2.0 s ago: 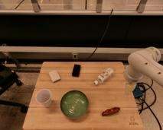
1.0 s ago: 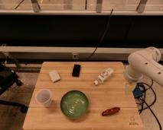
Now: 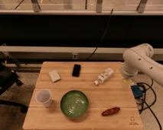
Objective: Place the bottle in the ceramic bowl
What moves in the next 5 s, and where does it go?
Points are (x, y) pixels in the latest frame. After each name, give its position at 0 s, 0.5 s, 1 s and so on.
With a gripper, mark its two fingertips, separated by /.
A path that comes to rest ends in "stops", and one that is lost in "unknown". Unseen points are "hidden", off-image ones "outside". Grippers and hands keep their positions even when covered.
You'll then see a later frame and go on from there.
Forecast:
clear plastic bottle with white label: (104, 76) (104, 76) (104, 76) (104, 76) (104, 76) (104, 76) (104, 76) (104, 76) (104, 77) (104, 78) (104, 80)
robot's right gripper: (124, 89)/(119, 72) (122, 88)/(117, 71) (119, 87)/(114, 71) (117, 87)/(112, 71) (115, 86)/(110, 71) (114, 85)/(108, 71) (112, 85)/(106, 71) (110, 86)/(104, 73) (110, 86)/(103, 73) (110, 87)/(104, 75) (109, 87)/(103, 76)

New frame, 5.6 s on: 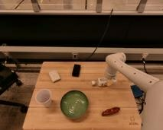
clear plastic bottle with white label: (105, 82) (106, 81) (106, 81) (106, 81) (105, 82) (103, 84) (99, 87) (95, 91) (91, 94) (88, 96) (86, 97)
robot's right gripper: (107, 85)/(105, 80) (108, 82)/(107, 81) (108, 82)/(107, 80) (108, 82)/(107, 80) (107, 83)/(106, 81) (104, 85)/(104, 83) (102, 87)/(101, 86) (97, 91)/(96, 89) (93, 94)/(92, 92) (91, 96)/(89, 94) (89, 97)/(87, 96)

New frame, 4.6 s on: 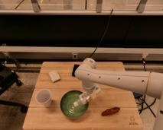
clear plastic bottle with white label: (88, 96) (86, 98) (84, 99) (82, 100) (82, 100) (81, 100) (80, 101) (79, 101) (78, 101) stops
robot's right gripper: (90, 96)/(89, 95) (88, 97)/(87, 96) (86, 98)/(85, 97) (86, 98)/(84, 97) (85, 98)/(83, 97) (84, 98)/(82, 97) (83, 98)/(82, 97) (83, 98)/(81, 97) (82, 99)/(80, 98) stops

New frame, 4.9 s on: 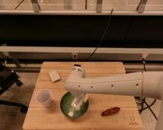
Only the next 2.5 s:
clear plastic bottle with white label: (78, 102) (78, 103) (78, 104) (78, 105) stops

